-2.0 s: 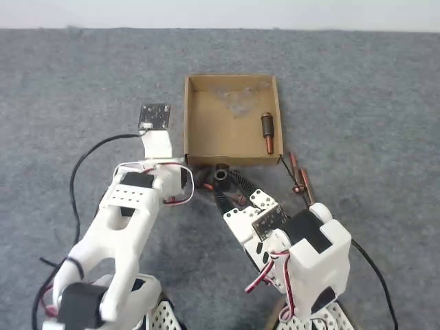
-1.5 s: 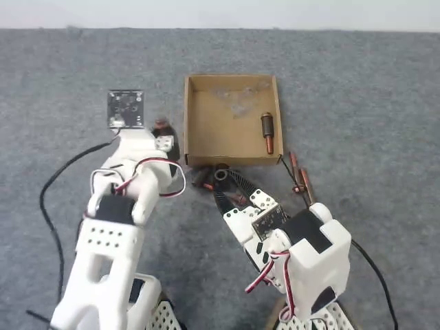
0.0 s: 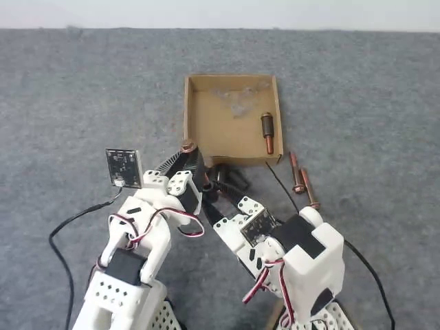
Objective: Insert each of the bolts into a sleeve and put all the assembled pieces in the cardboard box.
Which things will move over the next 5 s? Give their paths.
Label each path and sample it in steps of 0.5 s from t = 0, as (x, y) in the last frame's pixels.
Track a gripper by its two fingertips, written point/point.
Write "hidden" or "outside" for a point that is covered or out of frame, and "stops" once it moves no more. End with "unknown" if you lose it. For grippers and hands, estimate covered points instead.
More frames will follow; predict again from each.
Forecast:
copper bolt: (197, 163) (203, 170) (206, 176) (211, 185) (214, 189) (214, 189) (215, 191) (218, 194) (220, 194) (222, 192) (231, 185)
black sleeve: (210, 191) (211, 192) (211, 192) (213, 192) (214, 192) (215, 191) (215, 191) (216, 191) (217, 190) (220, 187) (228, 180)
left gripper: (183, 151)/(197, 148) (189, 158)/(203, 157) (192, 163)/(206, 163) (197, 172)/(211, 172) (200, 177)/(217, 177) (200, 178)/(221, 178) (198, 179)/(221, 178) (194, 173)/(216, 172) (176, 169)/(192, 168) (149, 169)/(155, 168) (133, 187)/(137, 185)
right gripper: (203, 195)/(217, 183) (204, 196)/(217, 183) (204, 197)/(218, 184) (206, 196)/(220, 184) (207, 196)/(221, 184) (208, 195)/(223, 184) (208, 195)/(223, 183) (209, 195)/(224, 183) (210, 193)/(226, 182) (211, 190)/(228, 180) (220, 182)/(237, 174)

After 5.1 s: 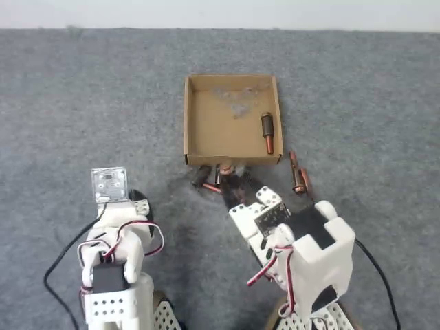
copper bolt: (233, 184) (237, 146) (236, 127) (237, 122) (245, 120) (249, 131) (249, 135) (248, 137) (247, 139) hidden hidden
black sleeve: (230, 178) (235, 142) (233, 124) (234, 118) (242, 115) hidden hidden hidden (243, 134) hidden hidden
right gripper: (222, 180)/(239, 173) (225, 142)/(243, 134) (224, 124)/(241, 115) (225, 118)/(241, 111) (235, 115)/(249, 108) (240, 128)/(253, 122) (245, 134)/(259, 127) (251, 138)/(266, 131) (256, 141)/(272, 134) (249, 174)/(266, 166) (241, 184)/(257, 174)

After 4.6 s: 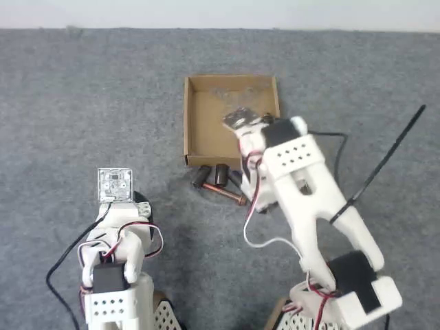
left gripper: (131, 193)/(135, 192) (131, 193)/(135, 192) (131, 193)/(135, 192) (131, 193)/(135, 192) (131, 193)/(135, 192) (131, 193)/(135, 192) (131, 193)/(135, 192) (131, 193)/(135, 192) (131, 195)/(135, 193) (135, 192)/(139, 191) (140, 187)/(144, 187)
right gripper: (247, 181)/(264, 173) (239, 184)/(256, 175) (232, 185)/(249, 174) (229, 185)/(246, 174) (232, 186)/(244, 176) (241, 179)/(254, 172) (276, 188)/(289, 183) (312, 197)/(326, 196) (344, 214)/(358, 217) (352, 218)/(365, 223) (353, 220)/(366, 224)

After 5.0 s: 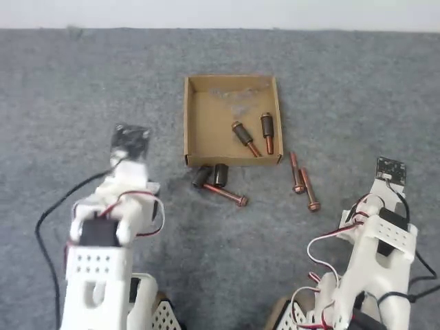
left gripper: (140, 187)/(144, 187) (165, 186)/(169, 191) (191, 184)/(194, 195) (217, 183)/(219, 199) (223, 183)/(224, 198) (228, 184)/(230, 197) (227, 182)/(233, 194) (223, 180)/(234, 192) (218, 179)/(231, 191) (225, 179)/(236, 192) (229, 180)/(240, 192)

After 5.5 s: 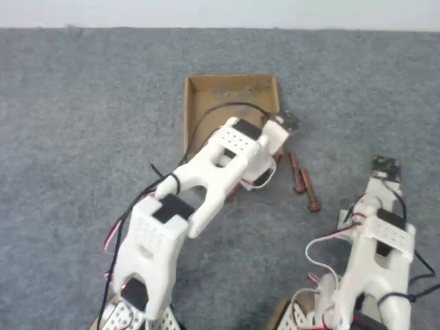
black sleeve: hidden hidden hidden hidden hidden (333, 151) (317, 132) (291, 128) (265, 142) (243, 161) (227, 172)
copper bolt: (239, 186) hidden hidden hidden hidden hidden hidden hidden hidden hidden (100, 183)
left gripper: (239, 179)/(245, 185) (236, 181)/(242, 188) (221, 181)/(227, 186) (185, 180)/(193, 182) (149, 191)/(158, 191) (114, 202)/(123, 200) (100, 206)/(109, 204) (102, 207)/(111, 204) (105, 207)/(114, 205) (106, 208)/(115, 206) (95, 190)/(104, 185)
right gripper: (351, 219)/(364, 222) (350, 219)/(363, 222) (350, 219)/(363, 222) (348, 213)/(361, 217) (339, 188)/(353, 189) (330, 162)/(344, 162) (310, 134)/(325, 132) (283, 130)/(299, 126) (256, 143)/(273, 137) (234, 164)/(252, 156) (218, 176)/(234, 166)

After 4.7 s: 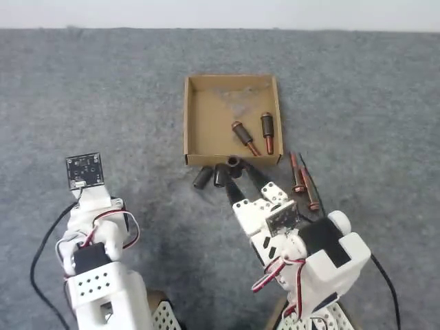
black sleeve: (234, 166) (221, 175) (221, 175) (220, 176) (215, 185) (212, 192) stops
copper bolt: hidden (100, 183) (98, 159) (156, 144) (182, 146) (185, 155) (187, 162) (199, 171) (201, 175) stops
left gripper: (106, 208)/(115, 206) (88, 178)/(97, 172) (80, 150)/(91, 142) (137, 135)/(151, 127) (164, 136)/(178, 130) (168, 145)/(182, 139) (171, 151)/(185, 146) (183, 159)/(198, 157) (186, 162)/(201, 161) stops
right gripper: (225, 171)/(243, 161) (213, 179)/(228, 169) (213, 179)/(228, 169) (213, 181)/(228, 171) (207, 190)/(222, 179) (204, 196)/(218, 184) (205, 196)/(219, 185) stops

